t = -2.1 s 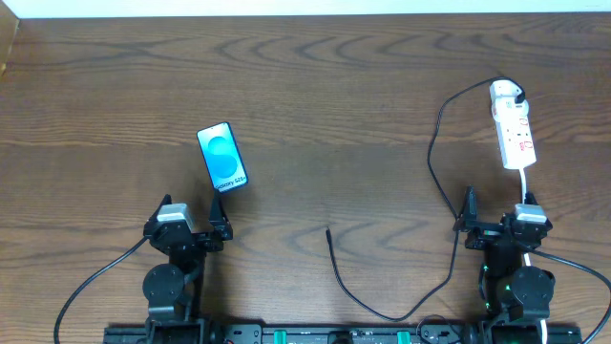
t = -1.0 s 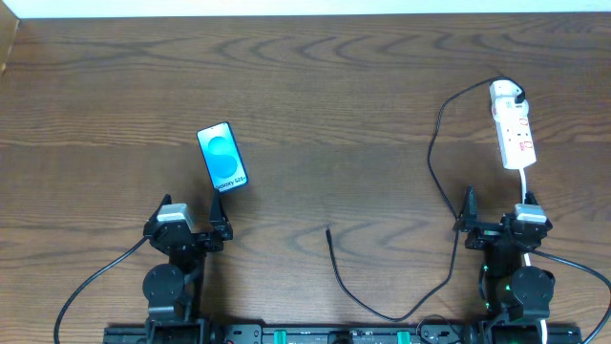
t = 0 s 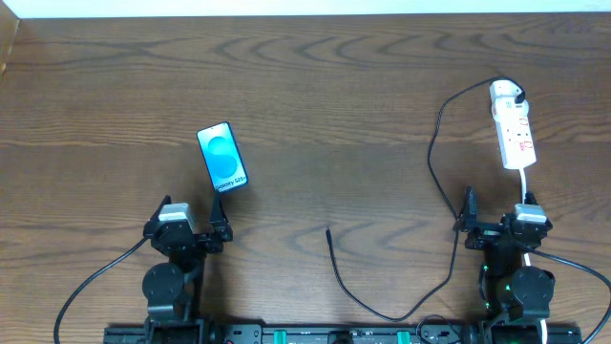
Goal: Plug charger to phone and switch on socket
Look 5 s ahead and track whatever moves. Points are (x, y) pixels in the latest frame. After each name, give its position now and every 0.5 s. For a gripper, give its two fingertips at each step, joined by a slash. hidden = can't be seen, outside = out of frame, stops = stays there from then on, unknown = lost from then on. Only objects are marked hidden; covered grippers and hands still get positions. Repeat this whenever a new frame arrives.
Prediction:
robot's left gripper: (172, 198)/(217, 194) (168, 184)/(214, 179) (161, 141)/(209, 135) (165, 123)/(211, 116) (165, 130)/(210, 120) (184, 136)/(211, 128) (185, 149)/(227, 135) (192, 158)/(233, 144) (199, 159)/(238, 144) (204, 164)/(242, 150) (206, 167)/(243, 152)

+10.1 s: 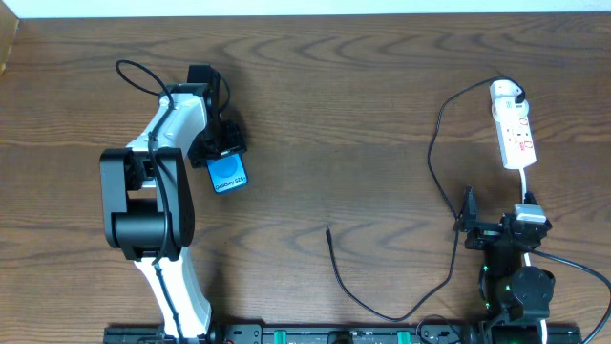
blue-screen smartphone: (222, 157) (221, 152) (228, 149) (251, 141) (281, 122) (295, 115) (298, 115) stops
robot's left gripper: (209, 163)/(237, 154) (207, 161)/(236, 151) (210, 155)/(239, 145) (245, 147)/(268, 130) (279, 129)/(291, 102) (294, 129)/(297, 94) stops

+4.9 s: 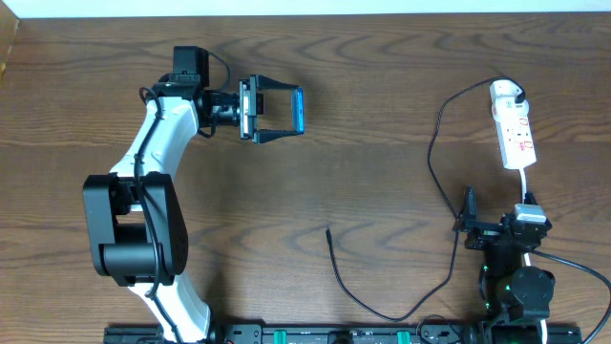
blue-screen smartphone: (299, 111) (299, 113) (297, 114) (293, 115) (285, 117) (284, 118) (282, 118) (278, 119) (289, 124) (302, 127) (324, 127)
robot's left gripper: (298, 127)/(297, 90) (298, 127)/(297, 89) (296, 126)/(298, 91) (290, 126)/(296, 95) (281, 127)/(291, 99) (279, 127)/(290, 99) (278, 128)/(289, 100) (275, 130)/(287, 102) (287, 136)/(300, 107) (300, 137)/(313, 108) (322, 135)/(336, 106)
robot's right gripper: (469, 188)/(524, 193) (469, 188)/(524, 193) (469, 188)/(524, 193) (473, 184)/(529, 188) (478, 180)/(537, 184) (470, 133)/(530, 128) (415, 110)/(450, 93) (375, 117)/(400, 118) (343, 130)/(372, 132) (335, 134)/(364, 141) (332, 140)/(360, 147)

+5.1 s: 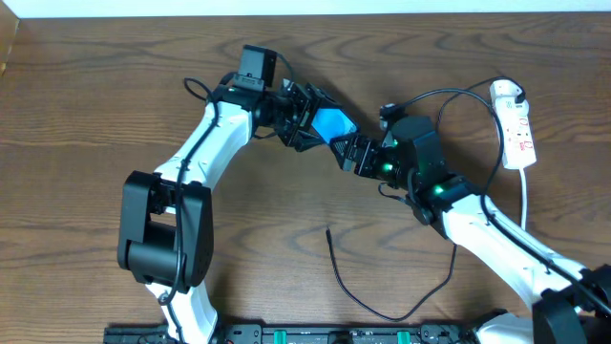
blue-screen smartphone: (328, 127) (341, 132) (351, 139) (351, 139) (381, 122) (398, 103) (366, 79) (353, 85) (340, 91) stops
robot's left gripper: (326, 136)/(340, 107) (335, 141)/(351, 113) (346, 148)/(363, 120) (346, 148)/(363, 120) (346, 151)/(367, 115) (327, 110)/(344, 74) (316, 93)/(330, 52) (316, 77)/(327, 35) (326, 75)/(336, 43) stops
robot's right gripper: (331, 143)/(360, 150) (332, 140)/(359, 146) (336, 141)/(359, 147) (351, 144)/(351, 144) (360, 137)/(360, 137) (395, 108)/(395, 108) (365, 86)/(365, 86) (345, 91)/(345, 91) (337, 97)/(337, 97) (336, 98)/(336, 98) (340, 93)/(340, 93)

